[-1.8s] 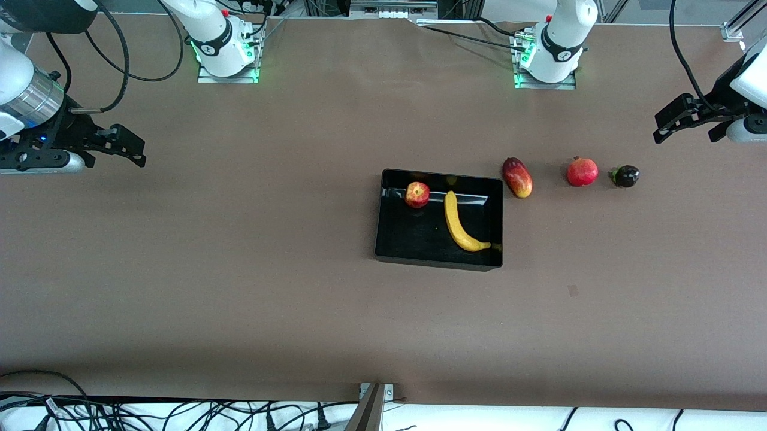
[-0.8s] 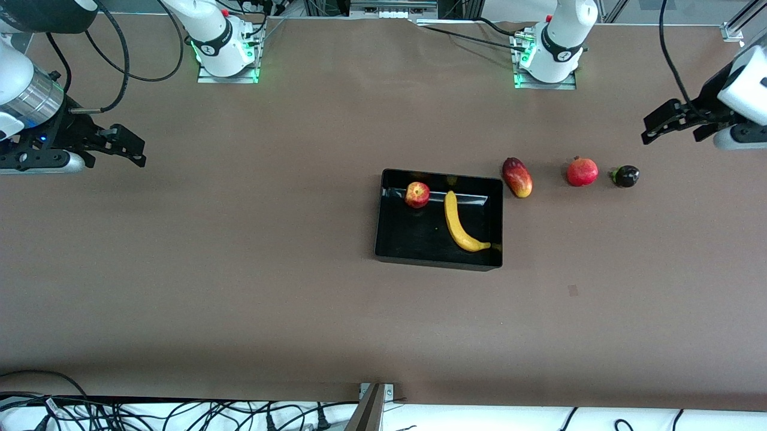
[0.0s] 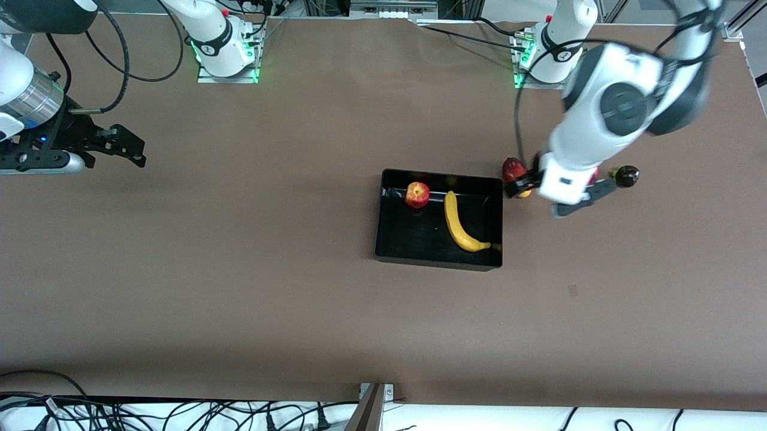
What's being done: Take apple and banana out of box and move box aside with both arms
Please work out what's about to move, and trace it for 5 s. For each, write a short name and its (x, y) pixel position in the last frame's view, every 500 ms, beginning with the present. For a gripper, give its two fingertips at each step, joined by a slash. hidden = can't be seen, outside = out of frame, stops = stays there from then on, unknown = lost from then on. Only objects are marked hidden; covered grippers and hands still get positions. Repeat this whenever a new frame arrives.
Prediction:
red-yellow apple: (417, 194) (417, 194) hidden hidden hidden hidden (519, 200) (558, 226) (599, 261) (596, 267) (597, 267)
robot's left gripper: (511, 194)/(544, 177) (440, 205)/(469, 190) (409, 204)/(437, 191) (397, 200)/(424, 187) (398, 202)/(423, 190) (401, 202)/(421, 192) (448, 193)/(472, 183) (572, 235)/(598, 229) (582, 268)/(605, 264) (577, 259)/(609, 252) (495, 233)/(527, 217)

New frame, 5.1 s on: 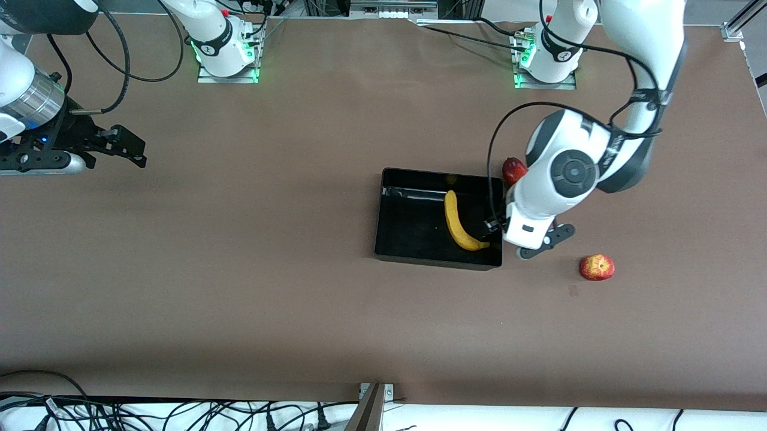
yellow banana: (460, 226) (460, 226) hidden (447, 223) (477, 205) (563, 203) (642, 232) (658, 253) (646, 268) (639, 275) (639, 275)
robot's left gripper: (483, 231)/(514, 215) (447, 238)/(473, 220) (439, 242)/(463, 225) (441, 241)/(455, 231) (465, 218)/(465, 218) (557, 213)/(557, 213) (653, 237)/(653, 237) (640, 262)/(642, 262) (635, 268)/(654, 268) (631, 270)/(660, 270) (643, 255)/(681, 255)
robot's right gripper: (96, 164)/(142, 163) (96, 164)/(142, 163) (96, 164)/(142, 163) (96, 164)/(142, 163) (96, 164)/(142, 163) (96, 164)/(142, 163) (123, 170)/(168, 166) (220, 179)/(259, 173) (327, 195)/(360, 197) (365, 197)/(394, 202) (376, 202)/(383, 203)

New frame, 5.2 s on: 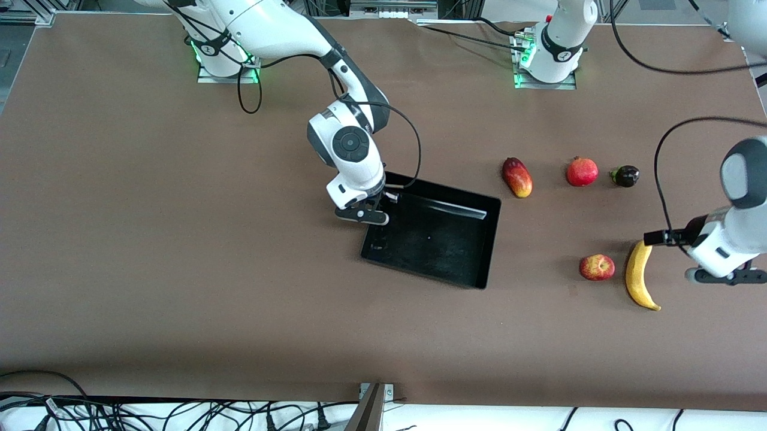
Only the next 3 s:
black box: (431, 230) (368, 238) (259, 245) (212, 244) stops
robot's left gripper: (647, 242)/(686, 241) (654, 161)/(702, 160) (658, 113)/(710, 111) (662, 86)/(716, 85) (651, 88)/(704, 86) stops
robot's right gripper: (376, 206)/(377, 206) (308, 221)/(309, 221) (192, 233)/(193, 233) (155, 231)/(157, 231) (147, 231)/(163, 230) (112, 212)/(150, 206) (84, 159)/(127, 153)

